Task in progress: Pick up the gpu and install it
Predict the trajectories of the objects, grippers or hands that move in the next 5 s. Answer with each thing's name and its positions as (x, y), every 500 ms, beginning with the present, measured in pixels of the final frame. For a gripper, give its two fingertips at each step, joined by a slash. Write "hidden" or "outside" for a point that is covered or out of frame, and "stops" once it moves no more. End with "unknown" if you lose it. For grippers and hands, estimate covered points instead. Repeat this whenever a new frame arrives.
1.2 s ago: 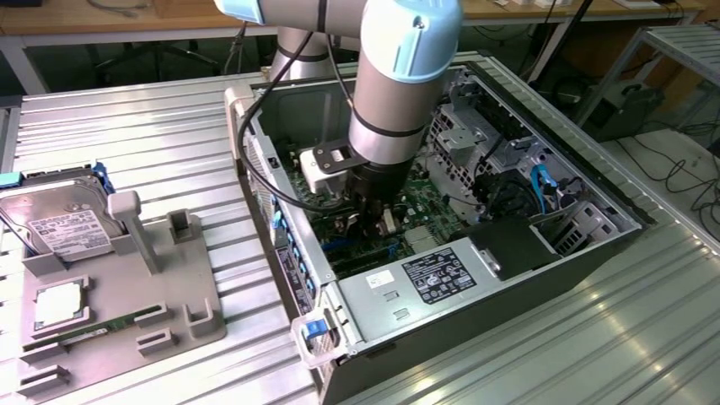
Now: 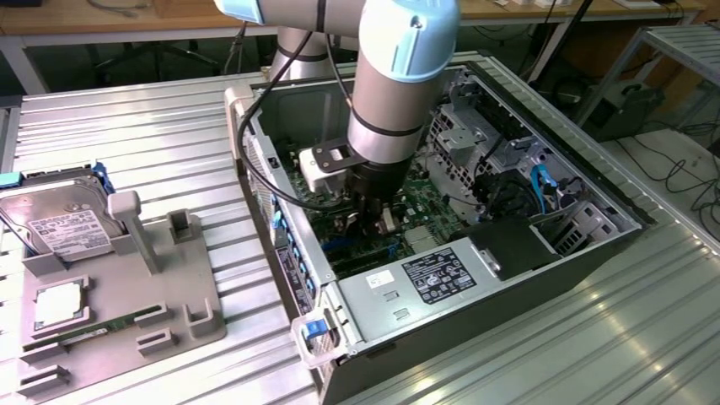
gripper: (359, 226)/(364, 236) (359, 226)/(364, 236) (359, 226)/(364, 236) (359, 227)/(364, 237) (358, 229)/(363, 239) (358, 229)/(363, 239) (357, 232)/(362, 242) (357, 232)/(362, 243) (358, 226)/(365, 240) (361, 216)/(368, 231) (364, 205)/(372, 219)

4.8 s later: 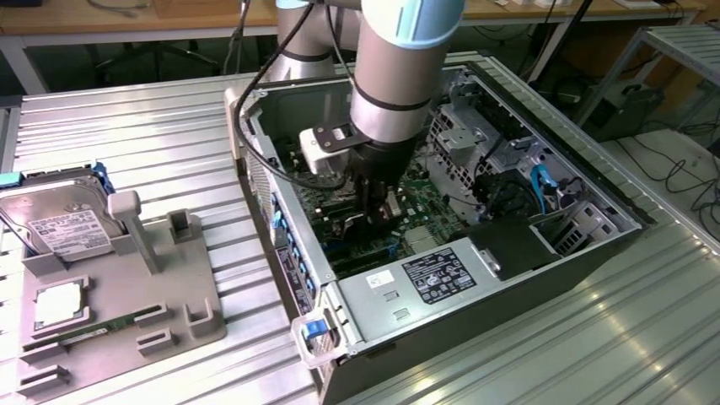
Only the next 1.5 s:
gripper: (363, 209)/(370, 224) (366, 198)/(374, 213) (367, 194)/(375, 209) (370, 199)/(372, 204)

